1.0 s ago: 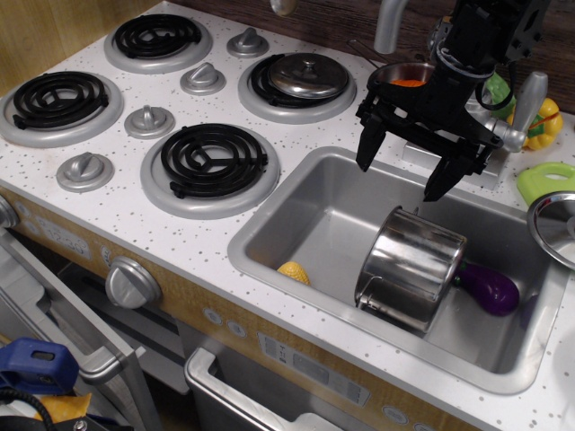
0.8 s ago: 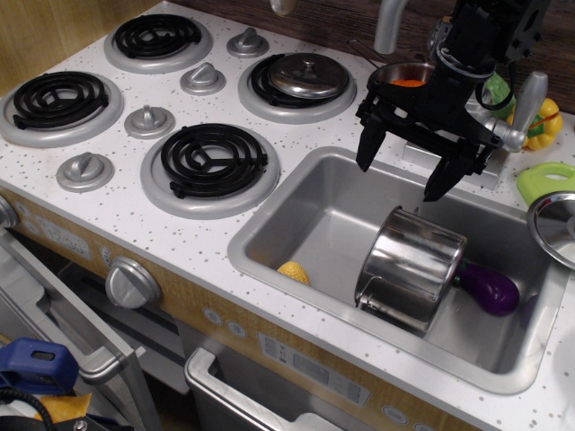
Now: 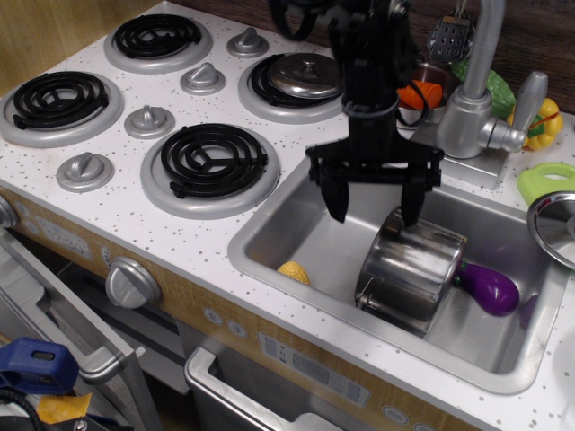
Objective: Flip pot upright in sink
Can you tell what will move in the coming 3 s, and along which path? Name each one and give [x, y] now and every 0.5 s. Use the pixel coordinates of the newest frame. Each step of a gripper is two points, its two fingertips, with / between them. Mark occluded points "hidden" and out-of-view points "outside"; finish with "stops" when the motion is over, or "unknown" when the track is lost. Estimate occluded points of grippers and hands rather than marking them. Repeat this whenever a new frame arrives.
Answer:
steel pot: [410, 272] [410, 272] [411, 273] [436, 273] [435, 277] [384, 260] [389, 230]
black robot gripper: [341, 222]/[409, 225] [363, 243]/[428, 237] [384, 246]/[450, 230] [416, 254]/[474, 237] [454, 253]/[480, 249] [419, 246]/[440, 249] [441, 232]/[454, 234]

